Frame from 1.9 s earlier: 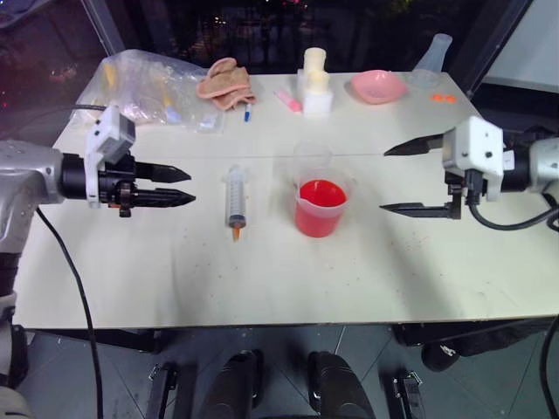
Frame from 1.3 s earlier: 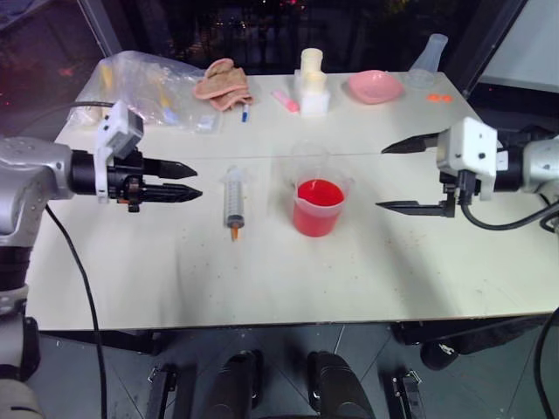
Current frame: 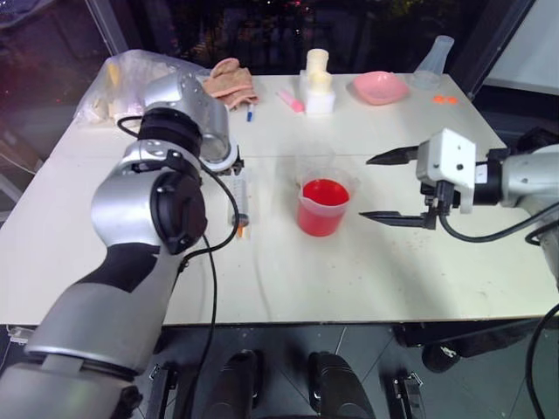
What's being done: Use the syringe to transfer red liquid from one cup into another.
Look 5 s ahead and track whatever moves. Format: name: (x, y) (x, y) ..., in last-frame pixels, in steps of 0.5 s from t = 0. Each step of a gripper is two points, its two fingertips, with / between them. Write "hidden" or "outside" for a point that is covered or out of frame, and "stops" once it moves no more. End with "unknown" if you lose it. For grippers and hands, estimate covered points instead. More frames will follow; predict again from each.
clear syringe with orange tip: (237, 199) (237, 199) (237, 199) (237, 199) (243, 196) (228, 129) (303, 90) (339, 105) (340, 138) (337, 154) (336, 156)
left gripper: (218, 175)/(243, 172) (222, 179)/(248, 177) (223, 184)/(252, 182) (226, 190)/(256, 188) (233, 196)/(252, 192) (220, 124)/(242, 125) (301, 77)/(321, 84) (340, 91)/(358, 102) (342, 127)/(359, 140) (338, 142)/(355, 154) (337, 143)/(354, 155)
right gripper: (365, 162)/(358, 214) (366, 164)/(358, 215) (368, 165)/(359, 215) (368, 166)/(357, 216) (369, 166)/(358, 216) (379, 155)/(362, 205) (407, 135)/(373, 175) (417, 103)/(378, 125) (404, 98)/(368, 102) (386, 113)/(352, 114) (374, 112)/(349, 113)

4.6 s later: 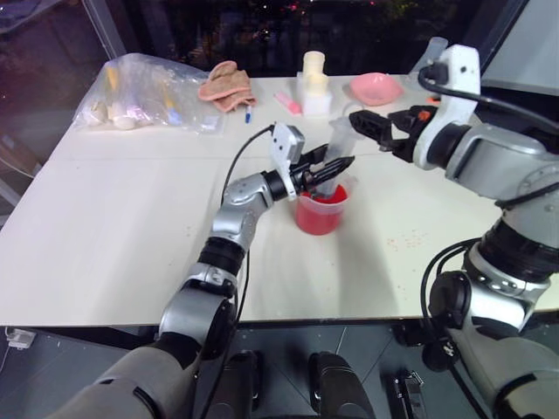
clear syringe with orange tip: (336, 157) (336, 155) (336, 153) (335, 151) (336, 147) (337, 140) (333, 108) (319, 71) (307, 96) (304, 105) (305, 108)
left gripper: (337, 145)/(355, 157) (337, 143)/(354, 155) (336, 141)/(354, 153) (335, 140)/(354, 151) (335, 141)/(354, 152) (336, 138)/(356, 149) (331, 103)/(352, 113) (313, 64)/(339, 70) (300, 95)/(324, 100) (297, 102)/(321, 108) (298, 105)/(321, 111)
right gripper: (383, 116)/(349, 116) (372, 111)/(349, 112) (362, 106)/(349, 107) (355, 100)/(349, 101) (354, 93)/(348, 95) (359, 88)/(345, 92) (379, 81)/(350, 87) (381, 68)/(352, 76) (361, 64)/(335, 71) (327, 57)/(306, 61) (318, 56)/(307, 59)

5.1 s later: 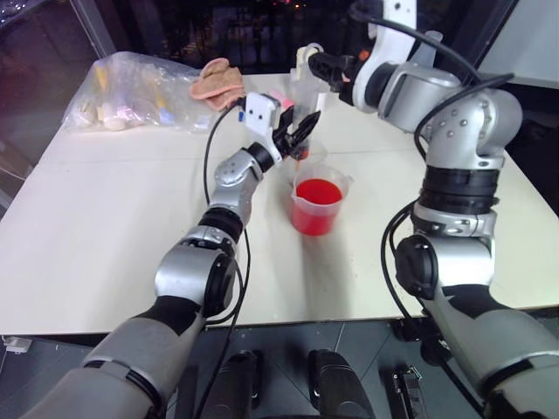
clear syringe with orange tip: (305, 108) (302, 107) (301, 108) (309, 104) (310, 112) (312, 115) (309, 112) (301, 103) (298, 74) (275, 72) (241, 145)
left gripper: (298, 105)/(321, 111) (295, 105)/(318, 111) (294, 106)/(317, 111) (302, 100)/(325, 106) (303, 106)/(327, 111) (305, 108)/(329, 113) (302, 105)/(326, 110) (293, 95)/(317, 99) (288, 68)/(315, 70) (265, 63)/(289, 62) (233, 134)/(255, 139)
right gripper: (318, 57)/(308, 59) (313, 51)/(306, 54) (311, 50)/(304, 52) (315, 49)/(308, 52) (315, 65)/(307, 68) (316, 75)/(308, 79) (314, 81)/(302, 84) (308, 83)/(285, 86) (368, 80)/(330, 81) (401, 102)/(360, 100) (388, 121)/(349, 118)

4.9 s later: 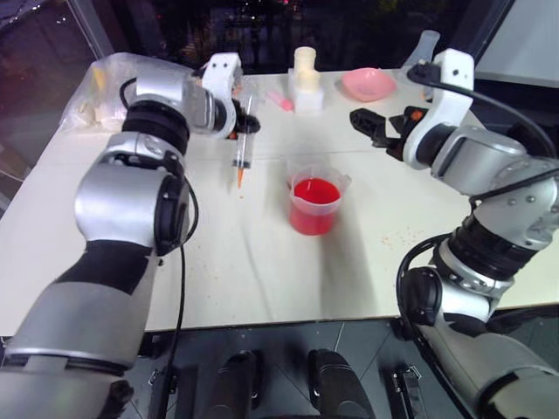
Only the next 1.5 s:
clear syringe with orange tip: (245, 134) (222, 192) (222, 197) (224, 205)
left gripper: (238, 121)/(259, 127) (215, 184)/(235, 188) (213, 186)/(241, 189) (212, 188)/(249, 191)
right gripper: (390, 119)/(350, 115) (380, 132)/(341, 128) (379, 135)/(342, 132) (378, 139)/(341, 135)

